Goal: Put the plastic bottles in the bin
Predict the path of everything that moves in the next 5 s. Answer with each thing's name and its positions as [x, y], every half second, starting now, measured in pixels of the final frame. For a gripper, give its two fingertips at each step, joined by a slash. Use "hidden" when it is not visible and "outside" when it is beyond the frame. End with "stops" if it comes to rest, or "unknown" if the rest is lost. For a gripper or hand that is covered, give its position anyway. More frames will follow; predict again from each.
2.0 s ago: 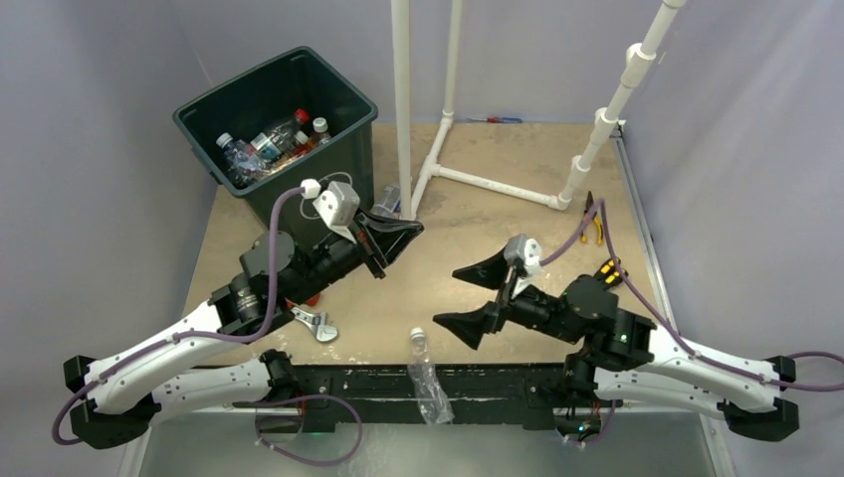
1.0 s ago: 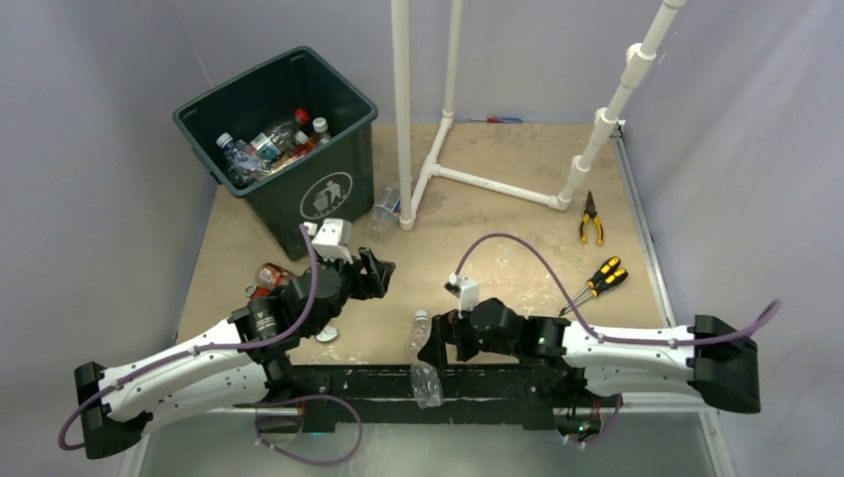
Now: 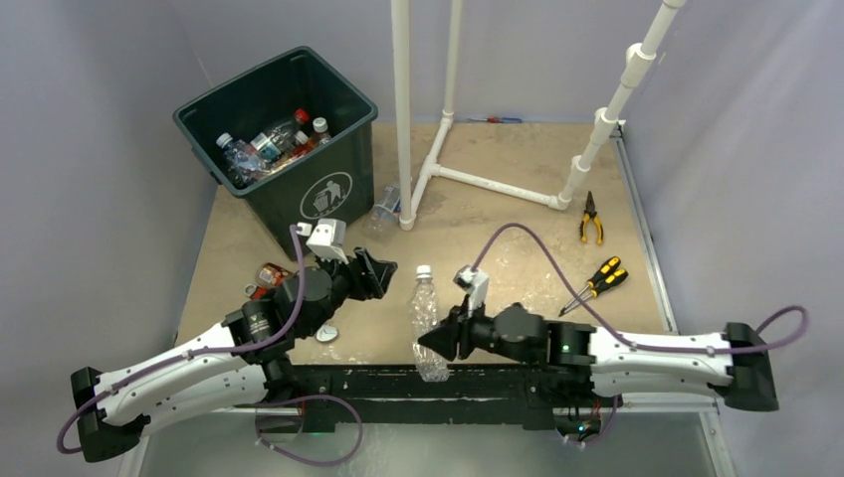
clear unlabeled plastic bottle: [427, 327] [429, 311] [430, 305] [411, 269] [342, 164] [306, 76] hidden hidden [294, 125] stops
robot's left gripper: [370, 259]/[394, 263] [401, 226]/[423, 243] [429, 241]/[446, 253] [436, 243]/[445, 250] [319, 106]/[337, 110] outside [303, 48]/[317, 46] [311, 92]/[324, 89] [265, 77]/[313, 62] [221, 166]/[264, 144] [243, 254]/[278, 224]
robot's right gripper: [421, 337]/[429, 329] [421, 324]/[427, 311] [424, 319]/[430, 304] [419, 332]/[436, 293] [431, 335]/[441, 291] [422, 340]/[435, 299] [421, 343]/[436, 305] [429, 338]/[444, 302] [428, 335]/[446, 300] [410, 331]/[433, 300] [374, 320]/[397, 293]

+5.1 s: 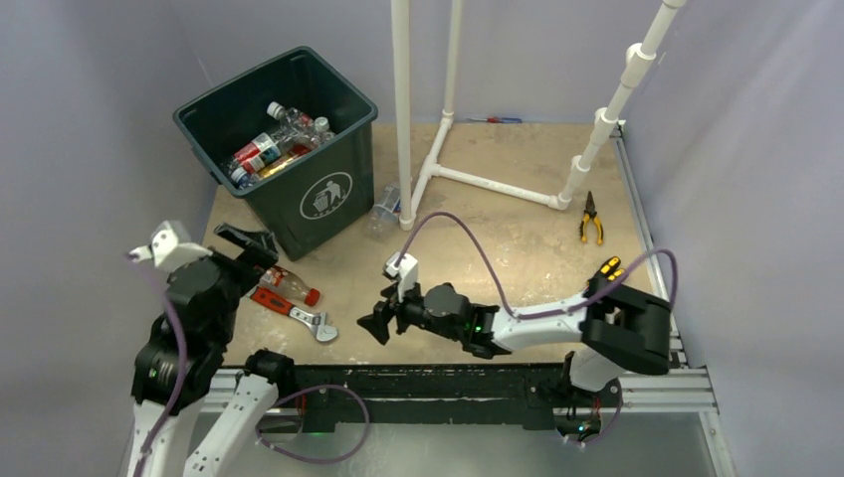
red-capped plastic bottle: [286, 283] [286, 283] [286, 283] [286, 283] [320, 285] [363, 286] [399, 287] [411, 294] [411, 319] [409, 326] [407, 332]
robot's left gripper: [237, 260]/[269, 231] [225, 262]/[257, 234] [225, 265]/[257, 238] [223, 269]/[257, 243] [220, 273]/[254, 248] [239, 258]/[274, 242] [350, 208]/[370, 216] [394, 182]/[401, 219] [413, 253]/[421, 292] [389, 264]/[397, 311] [406, 284]/[402, 333]
robot's right gripper: [357, 320]/[379, 293] [314, 309]/[335, 280] [299, 307]/[317, 280] [296, 309]/[312, 286] [303, 305]/[312, 292] [356, 303]/[365, 289] [427, 311]/[435, 295] [438, 321]/[443, 302] [440, 337]/[443, 316] [444, 341]/[445, 320] [438, 345]/[437, 322]

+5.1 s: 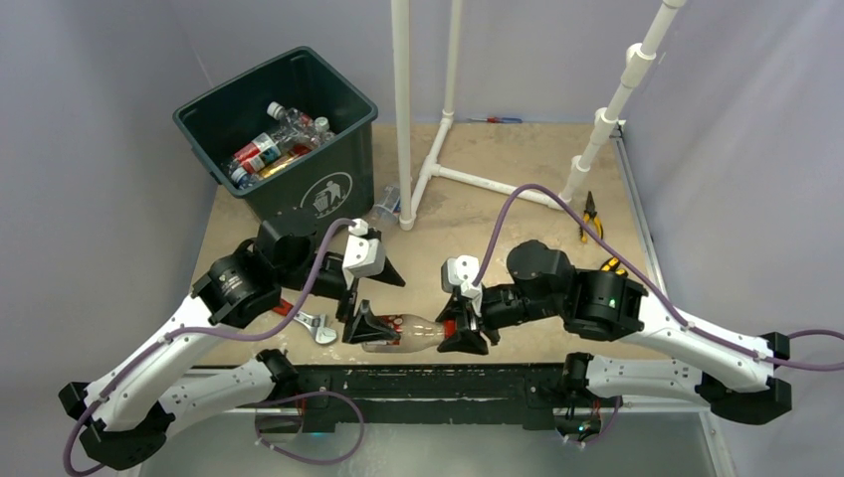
red-capped plastic bottle: [406, 333] [396, 320] [393, 317] [387, 270] [350, 142] [305, 84] [286, 125] [272, 157] stops
robot's left gripper: [406, 286]/[401, 335] [401, 304]/[393, 348] [400, 315]/[398, 333] [404, 293]/[403, 317] [324, 122]/[351, 132] [234, 80]/[259, 73] [228, 122]/[259, 106] [212, 122]/[255, 95] [310, 183]/[350, 179] [352, 226]/[392, 231] [342, 229]/[378, 229]
robot's right gripper: [437, 344]/[436, 321] [421, 329]/[420, 306] [423, 325]/[422, 302] [429, 337]/[427, 278] [433, 318]/[444, 265] [421, 327]/[434, 284] [422, 320]/[439, 282] [429, 288]/[457, 265] [432, 278]/[464, 261] [436, 278]/[470, 267] [445, 281]/[479, 272]

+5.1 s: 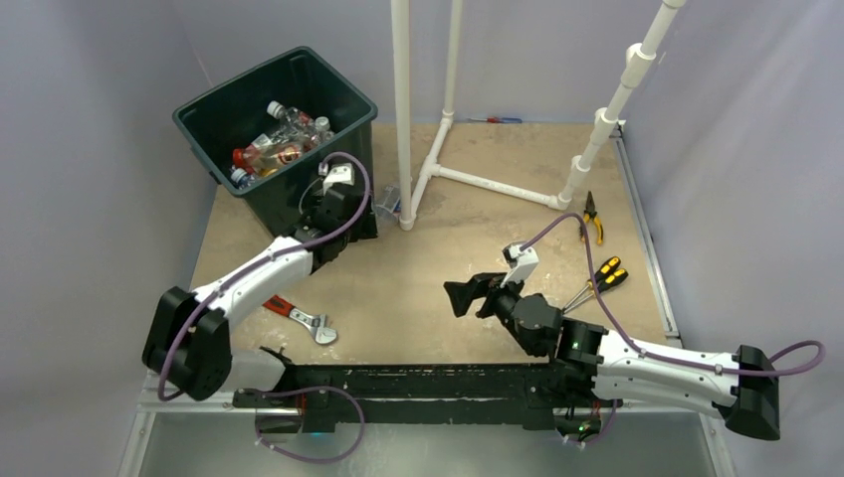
clear unlabeled plastic bottle: [295, 124] [284, 114] stops
red-capped plastic bottle: [270, 156] [259, 147] stops
blue-labeled plastic bottle: [386, 206] [391, 198] [392, 198] [392, 198] [391, 198] [385, 201] [365, 206] [367, 223] [382, 243] [380, 249] [376, 250]
dark green bin: [282, 149] [271, 142] stops
robot's left gripper: [335, 226]/[370, 224] [332, 231]/[368, 226] [343, 216]/[378, 212] [357, 215]/[391, 218] [366, 217]/[396, 222] [369, 221]/[391, 225] [341, 233]/[365, 234] [345, 251]/[362, 262] [361, 257]/[368, 281] [362, 261]/[367, 287] [360, 263]/[366, 289]
robot's right gripper: [446, 282]/[480, 273] [456, 283]/[488, 275] [455, 285]/[486, 276] [455, 285]/[485, 276] [457, 285]/[488, 276] [459, 287]/[489, 278] [443, 291]/[474, 280] [422, 269]/[448, 257] [449, 222]/[467, 204] [407, 226]/[428, 203] [407, 208]/[410, 205]

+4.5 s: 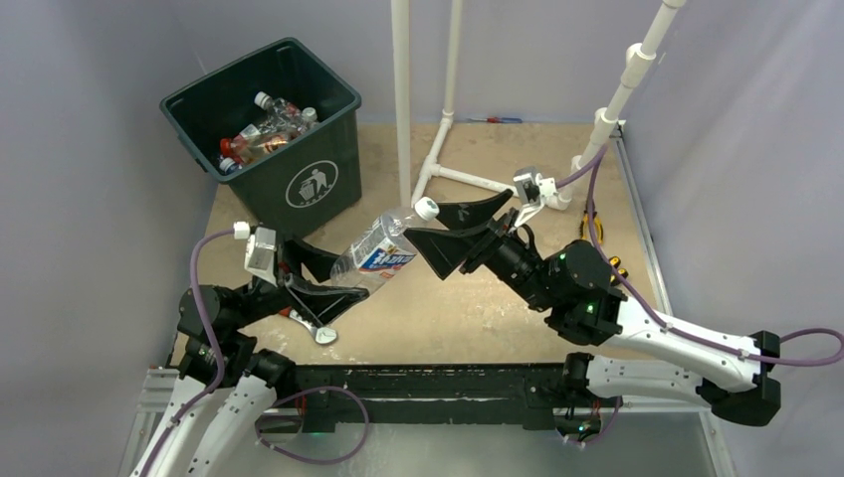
blue-labeled plastic bottle: [380, 249] [376, 250] [380, 246] [371, 235] [362, 224] [351, 207] [337, 185] [336, 181] [335, 178] [341, 182] [349, 187]
robot's left gripper: [362, 261]/[367, 287] [361, 263]/[366, 289] [365, 249]/[373, 285] [378, 231]/[383, 270] [380, 242]/[382, 259] [360, 203]/[364, 218] [359, 199]/[359, 213] [358, 200]/[359, 213] [357, 193]/[359, 206] [356, 194]/[357, 208] [339, 181]/[349, 212]
robot's right gripper: [408, 226]/[429, 203] [407, 208]/[410, 204] [404, 214]/[409, 205] [387, 207]/[395, 196] [365, 204]/[383, 181] [400, 264]/[422, 226] [360, 263]/[380, 224] [352, 254]/[372, 213] [340, 245]/[361, 208] [334, 238]/[349, 211] [346, 244]/[361, 215]

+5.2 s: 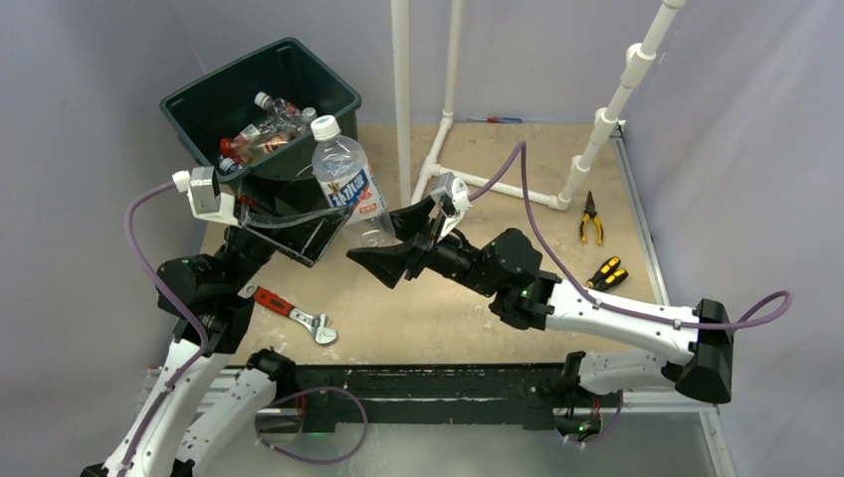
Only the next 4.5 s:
blue-labeled plastic bottle: [352, 188] [349, 192] [330, 150] [300, 77] [306, 108] [310, 119] stops
robot's left gripper: [337, 172]/[349, 203] [360, 170]/[365, 187] [313, 110]/[330, 117] [289, 61]/[322, 55] [268, 77]/[313, 65] [242, 115]/[291, 101] [358, 203]/[401, 216] [355, 250]/[396, 255] [343, 265]/[384, 258] [336, 272]/[377, 268]
robot's right gripper: [350, 246]/[365, 217] [350, 253]/[366, 224] [404, 265]/[426, 225] [430, 285]/[456, 253] [442, 283]/[468, 252] [444, 275]/[473, 248] [454, 260]/[488, 242] [467, 258]/[500, 255] [468, 261]/[499, 267] [454, 278]/[482, 271]

